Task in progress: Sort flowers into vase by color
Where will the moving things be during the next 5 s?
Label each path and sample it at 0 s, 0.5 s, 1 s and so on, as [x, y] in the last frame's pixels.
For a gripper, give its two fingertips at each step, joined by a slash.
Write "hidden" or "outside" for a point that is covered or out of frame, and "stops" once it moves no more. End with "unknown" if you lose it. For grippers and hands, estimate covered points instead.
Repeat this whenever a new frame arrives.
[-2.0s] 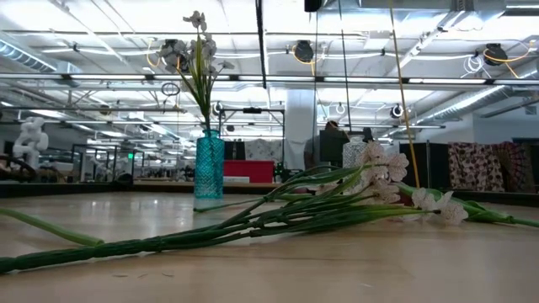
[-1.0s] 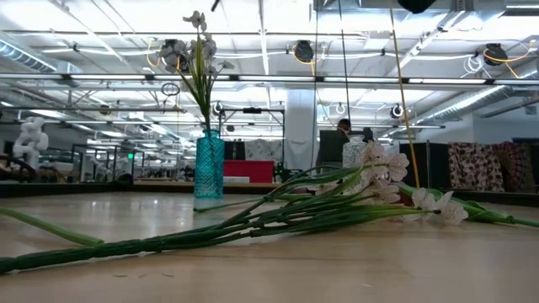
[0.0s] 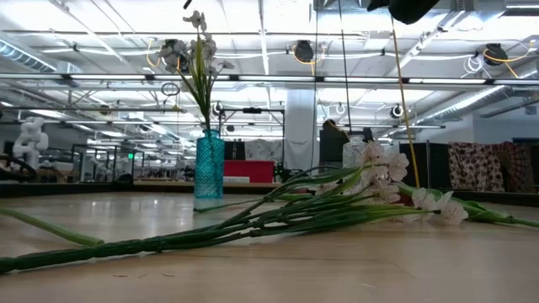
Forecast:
white flower bunch: [188, 3] [174, 3] [181, 3] [183, 3] [180, 3] [175, 3] hidden hidden hidden [254, 16] [251, 29]
robot's left gripper: outside outside outside outside outside outside [197, 11]/outside [176, 36]/[175, 28] [170, 84]/[170, 79] [172, 81]/[170, 72] [171, 81]/[170, 72]
robot's right gripper: outside outside outside outside outside outside outside outside outside [248, 20]/[248, 20] [239, 42]/[239, 43]

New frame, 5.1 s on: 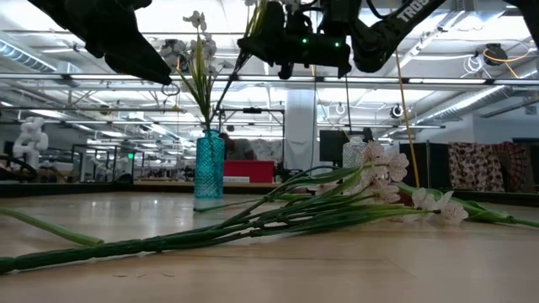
blue glass vase: [209, 166] [209, 166] [209, 166] [204, 166] [188, 165] [190, 165] [190, 165] [190, 165] [190, 165] [191, 165] [195, 165]
white flower bunch: [200, 81] [200, 81] [200, 81] [196, 81] [185, 82] [185, 82] [184, 82] [184, 82] [184, 82] [185, 82] [191, 82]
white flower bunch: [251, 32] [250, 40] [249, 42] [243, 54] [233, 61] [225, 53] [222, 49] [221, 49] [220, 49] [217, 58] [213, 68]
robot's right gripper: [238, 43]/[238, 43] [239, 46]/[239, 46] [238, 49]/[238, 49] [229, 61]/[229, 62] [219, 66]/[219, 66] [214, 59]/[214, 59] [212, 54]/[213, 54] [212, 52]/[212, 52] [210, 55]/[210, 55] [206, 67]/[206, 67] [201, 81]/[201, 82]

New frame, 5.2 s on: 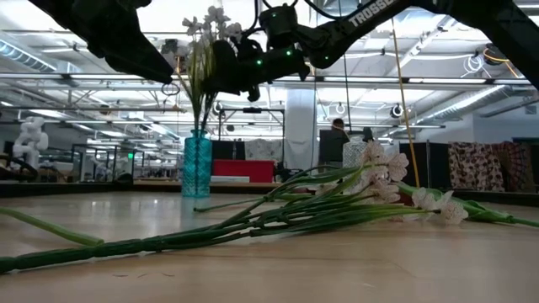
blue glass vase: [196, 165] [199, 165] [204, 166] stops
white flower bunch: [211, 72] [211, 74] [211, 79] [211, 84] stops
robot's left gripper: [172, 80]/[172, 73] [172, 80]/[172, 73] [172, 80]/[172, 73] [172, 80]/[172, 73] [171, 82]/[170, 74] [171, 82]/[170, 74] [171, 81]/[170, 74] [174, 79]/[171, 68] [190, 51]/[173, 21] [183, 43]/outside [212, 153]/[194, 141]
robot's right gripper: [202, 84]/[202, 85] [202, 86]/[203, 87] [203, 93]/[205, 94] [203, 99]/[212, 104] [210, 106]/[224, 116] [223, 109]/[237, 117] [277, 116]/[287, 124] [326, 82]/[336, 91] [344, 35]/[353, 48] [353, 109]/[352, 99] [349, 116]/[349, 107]

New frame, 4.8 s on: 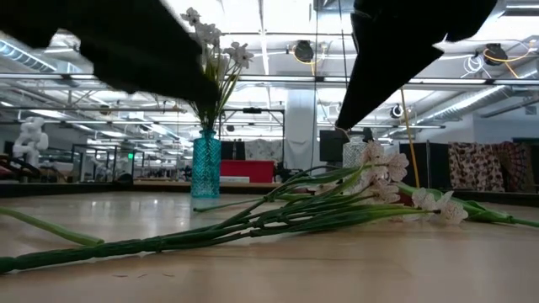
white flower bunch: [286, 215] [286, 215] [286, 215] [330, 214] [337, 211] [352, 128] [324, 8] hidden hidden hidden hidden
robot's left gripper: [217, 96]/[191, 56] [207, 184]/[202, 185] [210, 224]/[209, 248] [210, 242]/[210, 248] [219, 236]/[219, 238] [216, 114]/[216, 113] outside outside outside outside outside
robot's right gripper: [346, 125]/[348, 115] [347, 104]/[349, 96] [336, 96]/[341, 90] [333, 94]/[338, 88] [331, 83]/[337, 79] outside outside outside outside outside outside

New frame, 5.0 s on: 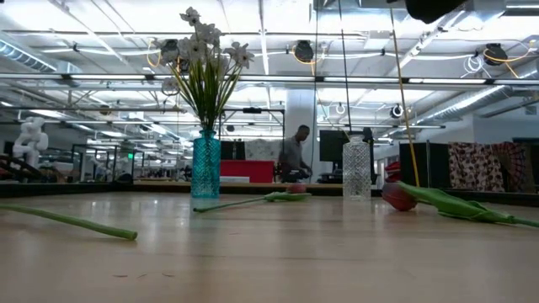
white flower bunch: hidden hidden hidden hidden [145, 4] [150, 4] [159, 5] [180, 6] [205, 7] [220, 7] [216, 7]

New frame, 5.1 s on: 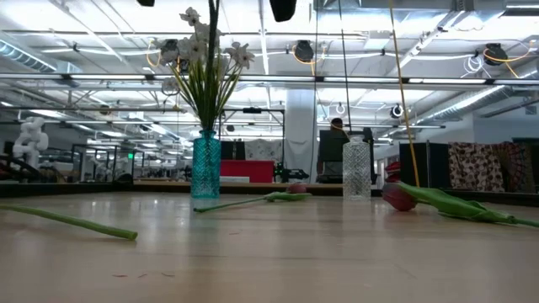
white flower bunch: [214, 7] [217, 8] [219, 9] [216, 10] [188, 8] [173, 8] [178, 14] [183, 26] [188, 37] [192, 42] [195, 45]
robot's left gripper: outside outside outside outside outside outside outside outside [192, 10]/[192, 11] [196, 10]/[196, 10] [202, 18]/[202, 18]
robot's right gripper: outside outside outside outside outside/[228, 10] [240, 75]/[253, 81] [240, 74]/[251, 80] [236, 106]/[246, 110] [218, 114]/[228, 119] [214, 123]/[224, 126] [215, 128]/[225, 131]

